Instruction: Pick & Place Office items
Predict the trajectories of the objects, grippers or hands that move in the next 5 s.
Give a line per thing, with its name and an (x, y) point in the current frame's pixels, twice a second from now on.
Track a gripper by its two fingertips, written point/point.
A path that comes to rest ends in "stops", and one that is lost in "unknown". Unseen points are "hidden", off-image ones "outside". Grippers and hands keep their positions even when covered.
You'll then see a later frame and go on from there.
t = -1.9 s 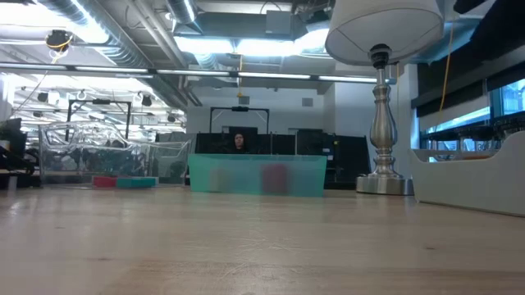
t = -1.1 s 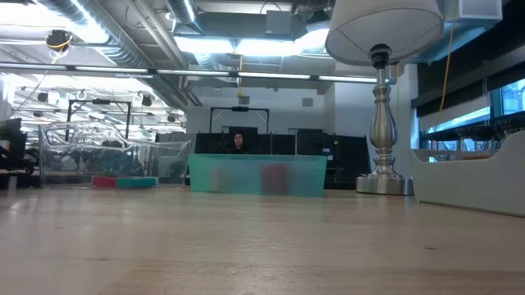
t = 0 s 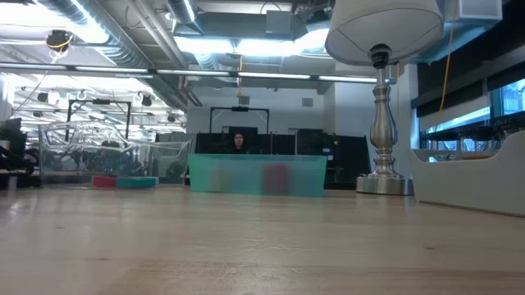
small red box: hidden hidden (51, 70) (239, 57) (251, 112) (257, 140) (253, 150) (250, 158) (247, 163) (246, 175) (246, 176)
robot's left gripper: outside outside (54, 103)/outside (241, 85)/(249, 93) (243, 124)/(250, 129) (253, 142)/(263, 145) (248, 155)/(260, 158) (243, 164)/(257, 164) (241, 168)/(256, 167) (239, 169)/(257, 168) (234, 123)/(249, 118)

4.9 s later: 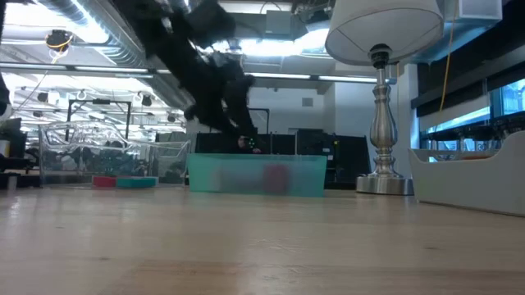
robot's left gripper: (239, 139)/(255, 135) (184, 51)/(194, 37) (134, 5)/outside (134, 17)/outside (131, 19)/outside (138, 46)/(118, 14) (139, 46)/(118, 16) (139, 46)/(118, 17) (140, 47)/(121, 19) (140, 47)/(120, 19) (140, 53)/(121, 25)
robot's right gripper: outside outside outside outside outside outside outside outside (434, 45)/(450, 95) outside outside

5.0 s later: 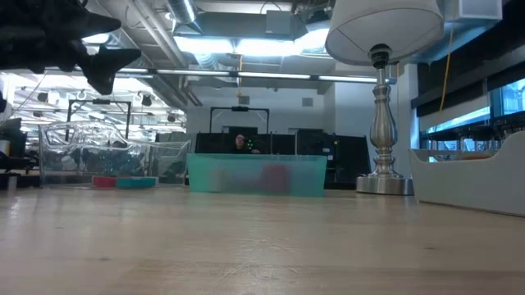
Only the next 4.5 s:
robot's left gripper: (140, 53)/(121, 25) (139, 61)/(121, 34) (138, 67)/(121, 37) stops
robot's right gripper: outside outside outside outside/(392, 14) (412, 27)/(392, 57) (407, 54)/(392, 80) (392, 78)/(390, 96) stops

